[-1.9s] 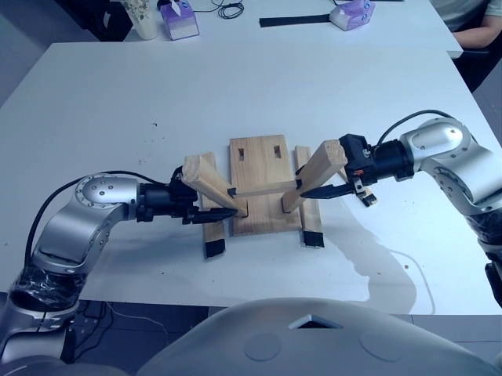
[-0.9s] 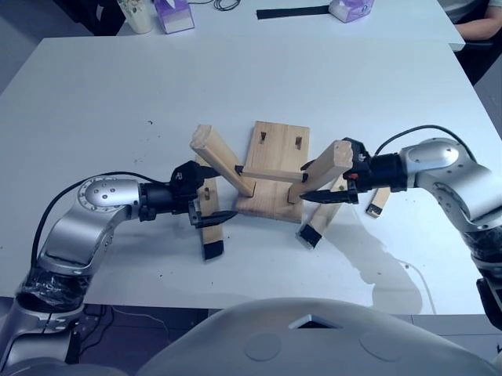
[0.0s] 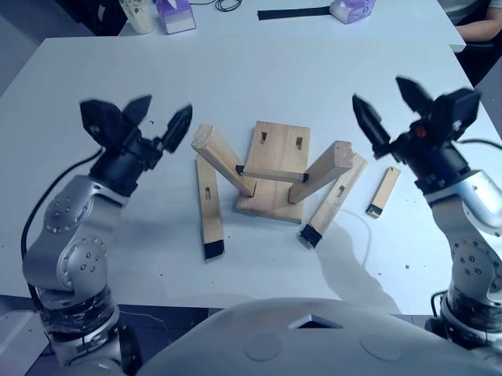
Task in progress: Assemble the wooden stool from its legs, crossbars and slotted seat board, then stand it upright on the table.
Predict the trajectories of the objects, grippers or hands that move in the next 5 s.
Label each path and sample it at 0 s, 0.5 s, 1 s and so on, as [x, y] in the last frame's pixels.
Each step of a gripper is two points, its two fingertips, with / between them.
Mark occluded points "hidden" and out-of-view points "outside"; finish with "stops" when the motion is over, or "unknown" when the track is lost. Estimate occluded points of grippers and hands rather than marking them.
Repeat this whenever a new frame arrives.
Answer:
wooden stool leg: [224, 161] [224, 161] [227, 159] [230, 158] [233, 153] [235, 153] [235, 158] [235, 163] stops
wooden stool leg: [321, 172] [322, 172] [324, 171] [326, 170] [329, 165] [330, 161] stops
crossbar with two black ends: [271, 174] [272, 174] [274, 173] [277, 171] [280, 167] stops
black-tipped slotted wooden leg: [210, 205] [210, 205] [210, 205] [210, 205] [210, 205] [210, 205] [210, 205] [210, 205] [202, 206] [178, 201] [177, 198]
black-tipped slotted wooden leg: [334, 200] [334, 200] [334, 200] [334, 200] [334, 200] [334, 200] [334, 200] [334, 201] [360, 201] [372, 197] [373, 197]
crossbar with one black end: [384, 192] [384, 192] [384, 192] [384, 192] hidden hidden hidden [384, 192] [384, 192] [391, 193] [394, 193]
left gripper: [151, 95]/[191, 105] [181, 9]/[233, 23] [166, 51]/[219, 69] [152, 93]/[205, 114] [166, 88]/[219, 132] [182, 92]/[232, 142] [189, 122]/[231, 160] [195, 153]/[230, 178] [200, 162]/[231, 190] [173, 153]/[204, 179] [191, 141]/[223, 166]
right gripper: [396, 77]/[353, 95] [362, 0]/[307, 2] [397, 40]/[337, 42] [431, 80]/[367, 82] [419, 99]/[357, 102] [385, 118]/[335, 125] [357, 147]/[322, 157] [329, 175]/[310, 190] [343, 185]/[339, 190] [362, 182]/[351, 185] [336, 190]/[329, 191]

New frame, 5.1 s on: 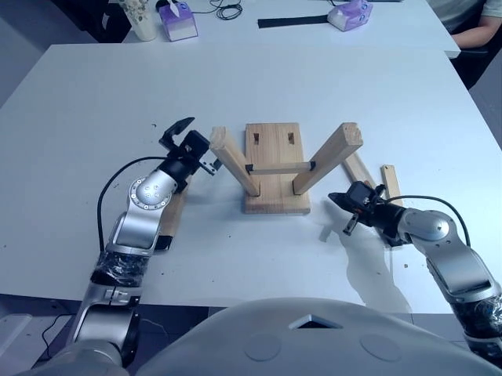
slotted wooden seat board: [275, 168] [284, 171] [284, 174] [264, 178] [264, 178] [266, 183] [279, 193] [278, 198] stops
wooden stool leg: [235, 163] [262, 173] [289, 180] [317, 177] [320, 177] [307, 157] [266, 106] [252, 111] [246, 115] stops
wooden stool leg: [328, 158] [349, 154] [354, 142] [319, 110] [322, 110] [327, 117] [341, 124] [332, 120] [326, 119] stops
crossbar with two black ends: [280, 168] [303, 171] [318, 167] [312, 146] [314, 146] [311, 141] [301, 125] [291, 126] [285, 129] stops
left gripper: [195, 117]/[227, 149] [236, 125]/[263, 159] [267, 130]/[292, 166] [270, 127]/[295, 163] [213, 84]/[241, 119] [228, 108]/[243, 142] [236, 151]/[248, 187] [233, 156]/[247, 192] [224, 161]/[238, 196] [194, 146]/[224, 177] [185, 147]/[223, 173]
right gripper: [334, 193]/[328, 195] [326, 206]/[321, 208] [321, 207]/[317, 211] [326, 182]/[323, 187] [318, 202]/[315, 209] [297, 226]/[295, 235] [316, 189]/[312, 197] [314, 190]/[311, 199] [316, 190]/[313, 199] [385, 162]/[374, 169] [406, 169]/[392, 176]

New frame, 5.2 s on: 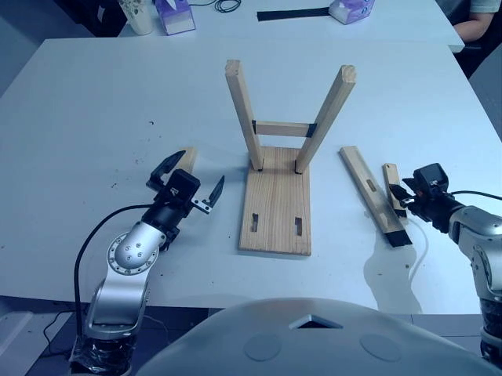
crossbar with one black end: [395, 191] [401, 192] [401, 192] [401, 192] [401, 191] [401, 180] [406, 35] [307, 92] [283, 120] [280, 133] [277, 147]
left gripper: [186, 150]/[224, 175] [193, 153]/[230, 179] [192, 158]/[228, 183] [193, 159]/[228, 185] [191, 157]/[226, 184] [184, 149]/[220, 175] [195, 73]/[231, 101] [278, 85]/[294, 127] [304, 102]/[316, 146] [299, 117]/[308, 150] [294, 132]/[299, 154]
right gripper: [402, 179]/[389, 185] [406, 187]/[384, 194] [402, 166]/[380, 174] [407, 183]/[384, 189] [411, 195]/[389, 199] [411, 189]/[395, 190] [417, 49]/[400, 55] [336, 115]/[332, 137] [314, 135]/[311, 157] [312, 143]/[307, 170] [310, 152]/[304, 183]

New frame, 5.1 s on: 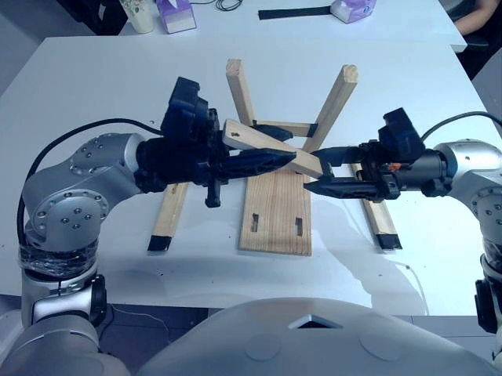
black-tipped slotted wooden leg: [173, 198] [173, 198] [181, 199] [187, 198] stops
crossbar with one black end: [276, 150] [142, 154] [151, 188] [158, 208] [155, 172] [199, 174] [195, 195] [181, 159] [152, 159] [152, 175] [155, 178]
left gripper: [293, 135]/[297, 154] [156, 143]/[161, 161] [164, 178]/[168, 195] [170, 199]/[173, 215] [165, 162]/[171, 176] [212, 164]/[217, 179] [211, 188]/[215, 202] [193, 149]/[199, 164] [161, 150]/[168, 163] [162, 166]/[167, 179] [164, 168]/[169, 181]
right gripper: [310, 154]/[303, 186] [350, 127]/[342, 149] [351, 131]/[341, 151] [350, 135]/[339, 154] [344, 139]/[333, 159] [342, 139]/[331, 157] [343, 139]/[331, 157] [342, 141]/[330, 159] [343, 146]/[331, 163] [340, 150]/[328, 167] [340, 153]/[328, 170]

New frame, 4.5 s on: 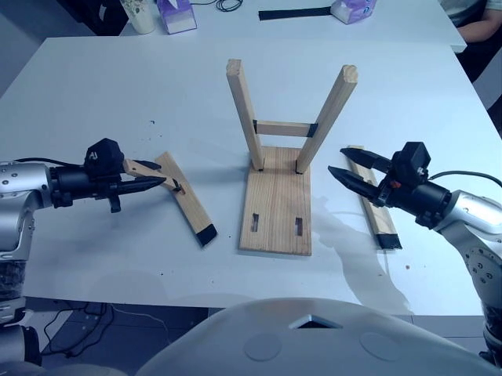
crossbar with one black end: [152, 175] [155, 178] [158, 176] [159, 180] [168, 182] [189, 178] [174, 182] [168, 180] stops
left gripper: [162, 166]/[167, 179] [164, 168]/[169, 181] [168, 168]/[173, 180] [169, 171]/[174, 183] [176, 177]/[180, 190] [182, 181]/[190, 196] [178, 159]/[194, 182] [170, 124]/[188, 148] [180, 117]/[196, 136] [197, 150]/[212, 168] [213, 183]/[227, 200]
right gripper: [340, 150]/[328, 167] [340, 153]/[328, 170] [337, 158]/[325, 174] [337, 157]/[325, 174] [335, 158]/[323, 174] [331, 158]/[320, 175] [332, 156]/[322, 173] [334, 154]/[324, 172] [332, 154]/[322, 172] [332, 156]/[322, 174] [331, 158]/[321, 176]

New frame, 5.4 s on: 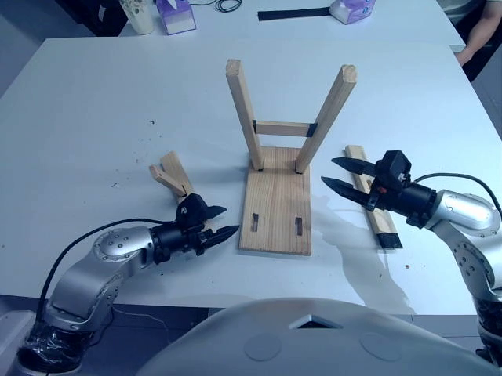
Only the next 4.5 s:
black-tipped slotted wooden leg: [187, 201] [180, 203] [174, 203] [173, 203] [176, 199] [141, 93] [233, 40] [325, 73] [333, 89] [333, 98]
crossbar with one black end: [168, 180] [166, 180] [158, 179] [153, 179] [158, 175] hidden [184, 27] [204, 55] [217, 81] [217, 92]
left gripper: [227, 209]/[240, 226] [194, 219]/[204, 239] [156, 206]/[167, 226] [168, 202]/[194, 208] [164, 203]/[185, 209] [126, 92]/[154, 96] [191, 69]/[217, 92] [259, 123]/[277, 156] [265, 137]/[280, 167] [266, 142]/[280, 173]
right gripper: [331, 160]/[321, 177] [333, 165]/[321, 182] [335, 168]/[323, 184] [343, 172]/[330, 188] [342, 171]/[330, 186] [350, 135]/[337, 153] [338, 88]/[331, 119] [308, 75]/[313, 123] [284, 89]/[296, 152] [281, 107]/[288, 144]

